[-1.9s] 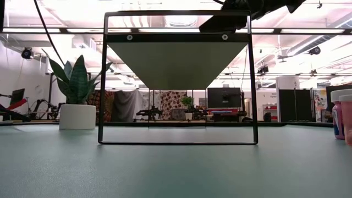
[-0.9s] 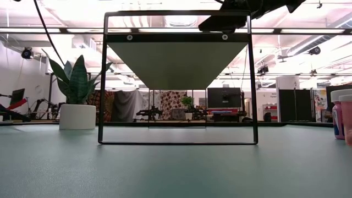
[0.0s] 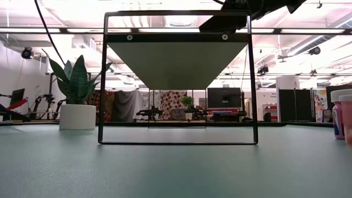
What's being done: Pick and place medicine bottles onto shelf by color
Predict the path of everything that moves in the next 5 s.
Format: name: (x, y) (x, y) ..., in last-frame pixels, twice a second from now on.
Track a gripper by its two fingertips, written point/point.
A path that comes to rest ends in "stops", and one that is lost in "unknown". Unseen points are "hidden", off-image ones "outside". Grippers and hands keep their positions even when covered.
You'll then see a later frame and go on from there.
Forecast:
yellow fish oil bottle: hidden hidden hidden hidden hidden (35, 25) (68, 17) (122, 8) (133, 10) (145, 12) (148, 12)
robot's right gripper: (202, 28)/(202, 28) (203, 32)/(203, 32) (203, 32)/(203, 32) (203, 34)/(203, 34) (203, 34)/(203, 34) (203, 34)/(203, 34) (203, 34)/(203, 34) (204, 36)/(204, 36) (206, 40)/(206, 40) stops

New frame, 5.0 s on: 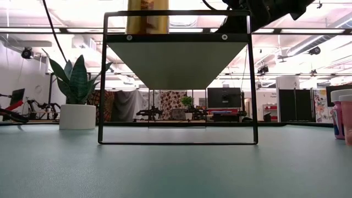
yellow fish oil bottle: (148, 12) (151, 12) (151, 12) (153, 12) (155, 12) (157, 12) (157, 12) (158, 11) (154, 11) (153, 12) (148, 12)
robot's left gripper: outside outside outside (134, 0)/outside (133, 9)/(133, 5) outside (128, 7)/(128, 4) outside (129, 6)/(127, 3) (131, 1)/outside (126, 8)/(124, 5)
robot's right gripper: (207, 42)/(207, 42) (203, 38)/(203, 38) (176, 29)/(176, 29) (172, 28)/(172, 28) (180, 17)/(180, 17) (180, 17)/(180, 17) (189, 1)/(189, 1) (183, 12)/(183, 12) (184, 6)/(184, 6) (182, 12)/(182, 12) outside

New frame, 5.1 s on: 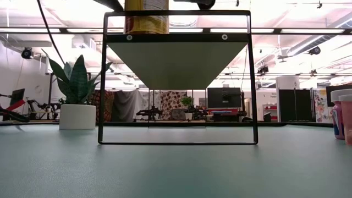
pink bottle with white cap: (343, 114) (343, 114) (343, 114) (343, 114) (343, 114) (343, 114) (343, 114) (343, 114) (343, 114) (343, 114) (335, 103)
robot's left gripper: (123, 9)/(121, 6) (122, 3)/outside (115, 14)/(111, 13) (125, 18)/(123, 17) (127, 24)/(125, 24) (119, 9)/(116, 8) outside outside outside outside outside
robot's right gripper: outside (168, 13)/(168, 13) (171, 16)/(171, 16) (167, 17)/(167, 17) (172, 21)/(172, 21) (201, 6)/(201, 6) (258, 40)/(258, 40) (328, 68)/(330, 70) (343, 73)/(351, 82) outside (351, 89)/outside

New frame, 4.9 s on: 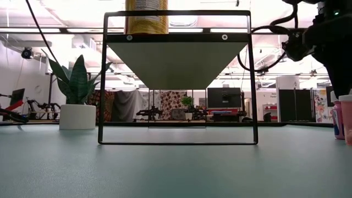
pink bottle with white cap: (343, 114) (305, 60) (230, 30) hidden hidden hidden hidden hidden hidden hidden hidden
robot's right gripper: (351, 92)/outside (303, 43)/(307, 48) (230, 18)/(234, 25) (201, 34)/(202, 38) (201, 52)/(201, 54) (196, 50)/(197, 54) (202, 46)/(203, 47) (197, 60)/(197, 60) (198, 55)/(198, 55) (194, 39)/(194, 39) (201, 40)/(201, 40)

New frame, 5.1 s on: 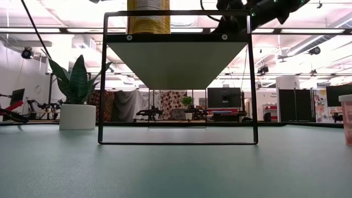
yellow fish oil bottle: (149, 12) (149, 12) (149, 12) (149, 12) (150, 12) (150, 12) (150, 12) (152, 12) (152, 12) (152, 12) (157, 12)
robot's right gripper: (202, 43)/(202, 43) (201, 48)/(201, 48) (200, 37)/(200, 37) (201, 40)/(201, 40) (201, 55)/(201, 55) (209, 66)/(209, 66) (190, 41)/(190, 41) (178, 54)/(178, 54) (184, 50)/(184, 50) (196, 50)/(196, 50) (200, 56)/(200, 56)

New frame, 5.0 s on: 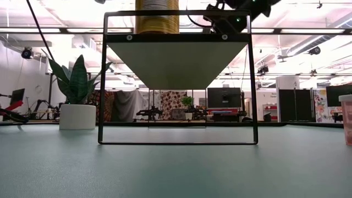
yellow fish oil bottle: (157, 12) (168, 12) (172, 12) stops
robot's right gripper: (200, 56)/(200, 56) (204, 50)/(204, 50) (205, 49)/(205, 49) (203, 47)/(203, 47) (203, 49)/(203, 49) (204, 47)/(204, 47) (201, 44)/(201, 44) (200, 40)/(200, 40) (197, 48)/(197, 48) (191, 69)/(191, 69) (188, 64)/(188, 64)

